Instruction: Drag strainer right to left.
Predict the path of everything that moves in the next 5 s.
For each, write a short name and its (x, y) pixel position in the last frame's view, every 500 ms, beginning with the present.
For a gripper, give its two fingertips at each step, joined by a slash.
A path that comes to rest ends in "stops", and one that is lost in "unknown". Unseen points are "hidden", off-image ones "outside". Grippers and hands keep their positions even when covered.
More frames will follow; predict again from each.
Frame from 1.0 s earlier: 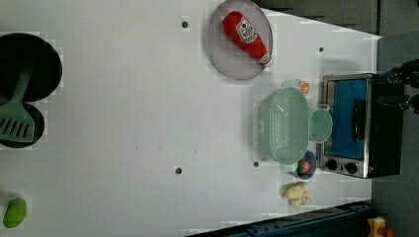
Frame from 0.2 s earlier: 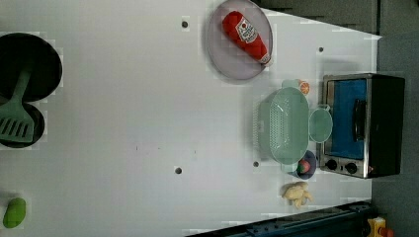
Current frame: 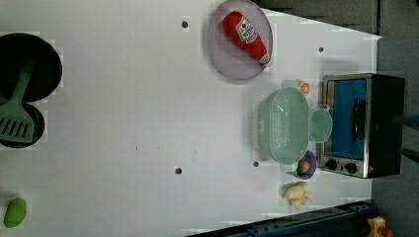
green oval strainer: (283, 126) (283, 126) (283, 126) (281, 125) (273, 124) (255, 123) (239, 132) (219, 135) (200, 134) (186, 133) (164, 137)
black robot gripper: (392, 119)/(399, 151) (312, 122)/(320, 150) (275, 120)/(279, 146) (270, 115)/(269, 143) (262, 115)/(262, 144) (243, 114)/(245, 143) (225, 120)/(225, 151) (199, 121)/(201, 152) (183, 118)/(184, 151) (166, 118)/(168, 152) (141, 123)/(144, 157)

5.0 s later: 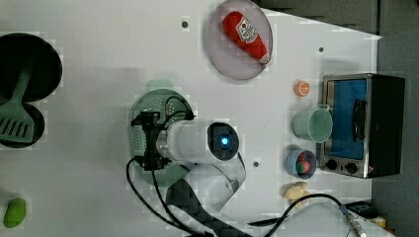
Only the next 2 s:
black robot gripper: (139, 123)/(142, 158) (149, 127)/(156, 161) (233, 94)/(243, 132) outside outside

